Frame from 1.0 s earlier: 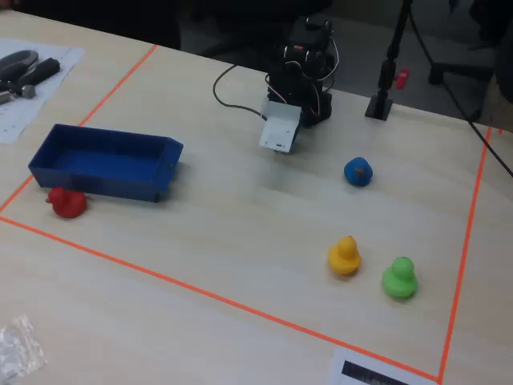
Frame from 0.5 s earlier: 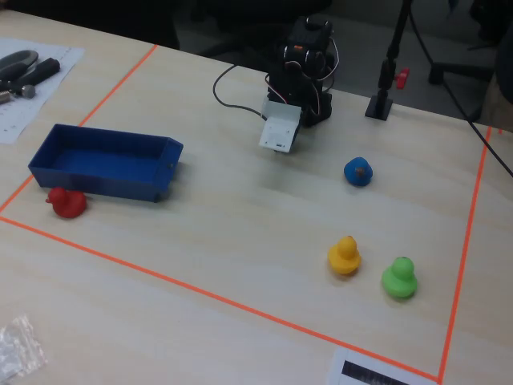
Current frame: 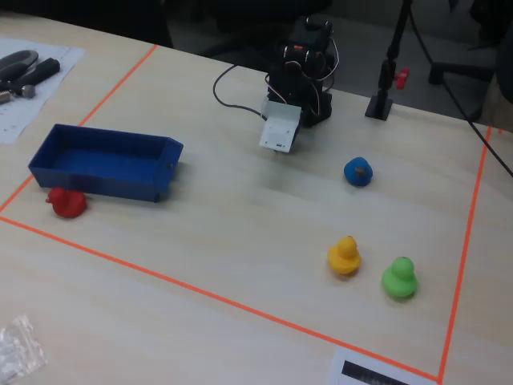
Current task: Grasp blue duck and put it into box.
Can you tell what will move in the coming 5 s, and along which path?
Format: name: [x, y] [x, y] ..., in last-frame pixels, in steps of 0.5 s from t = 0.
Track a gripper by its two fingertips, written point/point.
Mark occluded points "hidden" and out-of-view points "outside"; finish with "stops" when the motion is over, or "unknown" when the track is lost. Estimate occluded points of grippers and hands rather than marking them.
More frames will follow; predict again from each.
black robot gripper: [275, 152]/[281, 152] [275, 152]/[281, 152] [275, 152]/[281, 152] [275, 152]/[281, 152] [297, 153]/[311, 153] [325, 154]/[348, 154] [351, 162]/[378, 160] [354, 171]/[380, 168] [346, 175]/[370, 172] [349, 177]/[369, 176] [312, 172]/[329, 173]

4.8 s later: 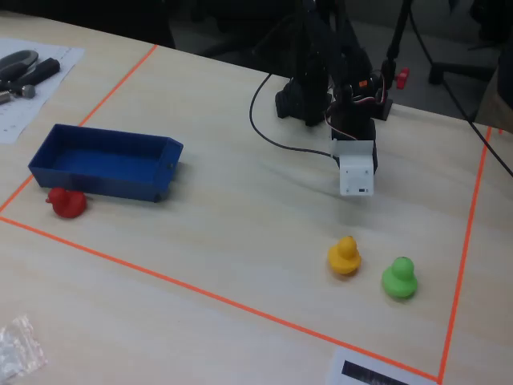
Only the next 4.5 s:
blue duck: hidden hidden [158, 131] [105, 121] [107, 142] [110, 153] stops
black robot gripper: [350, 179]/[368, 178] [255, 161]/[271, 167] [151, 134]/[162, 143] [100, 125]/[105, 134] [107, 136]/[116, 149] [147, 142]/[159, 154] [204, 144]/[213, 151] [260, 146]/[268, 148] [273, 149]/[280, 150] [275, 151]/[281, 151]

